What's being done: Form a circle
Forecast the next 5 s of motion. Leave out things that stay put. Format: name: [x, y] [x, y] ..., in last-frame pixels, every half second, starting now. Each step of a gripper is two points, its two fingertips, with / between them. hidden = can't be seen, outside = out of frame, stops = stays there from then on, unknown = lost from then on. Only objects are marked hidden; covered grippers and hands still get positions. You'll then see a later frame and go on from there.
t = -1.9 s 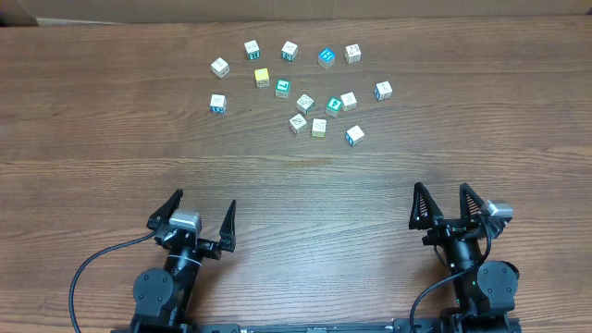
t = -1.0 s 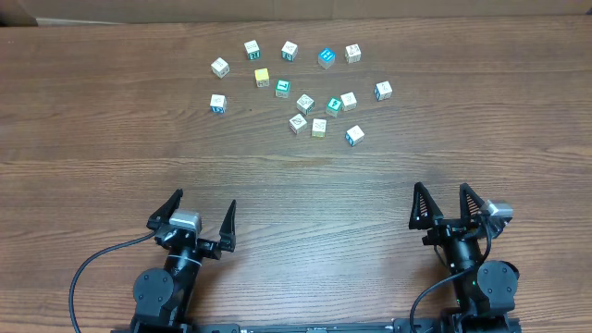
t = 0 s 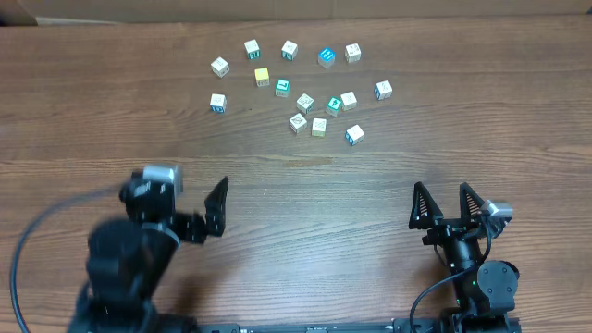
robot's left gripper: [168, 170]/[222, 178] [181, 123]/[234, 129] [219, 120]/[237, 121] [222, 117]/[239, 118] [212, 108]/[250, 109] [209, 81]/[238, 78] [275, 80]/[302, 82] [294, 94]/[320, 99] [299, 99]/[311, 102] [298, 101]/[308, 103] [293, 92]/[303, 94]

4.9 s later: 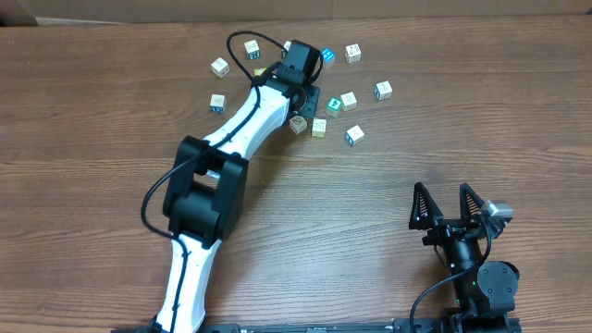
white picture block: hidden [267, 142] [271, 174] [278, 194] [282, 196] [284, 196] stops
robot's left gripper: [295, 98]/[304, 99] [268, 115]/[280, 116] [265, 174]/[275, 174] [271, 192]/[284, 192] [273, 199]/[287, 199] [277, 199]/[291, 198] [274, 199]/[294, 198] [278, 199]/[291, 198] [281, 199]/[290, 198] [276, 199]/[299, 198] [275, 199]/[301, 198]

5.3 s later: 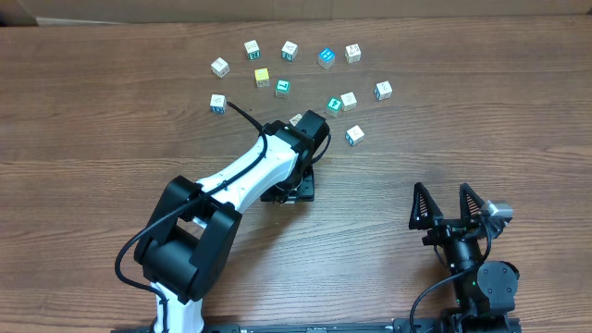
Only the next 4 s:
white patterned block: [298, 123] [298, 123] [298, 123] [298, 123] hidden hidden hidden [270, 115] [270, 115]
white block with yellowish side: hidden hidden [319, 128] [319, 128] hidden [286, 110] hidden hidden hidden
robot's left gripper: [275, 199]/[301, 198] [275, 185]/[301, 185] [303, 50]/[332, 51] [321, 113]/[331, 115] [328, 129]/[337, 131] [296, 114]/[306, 116] [320, 96]/[346, 100] [325, 94]/[346, 100] [326, 98]/[343, 103]

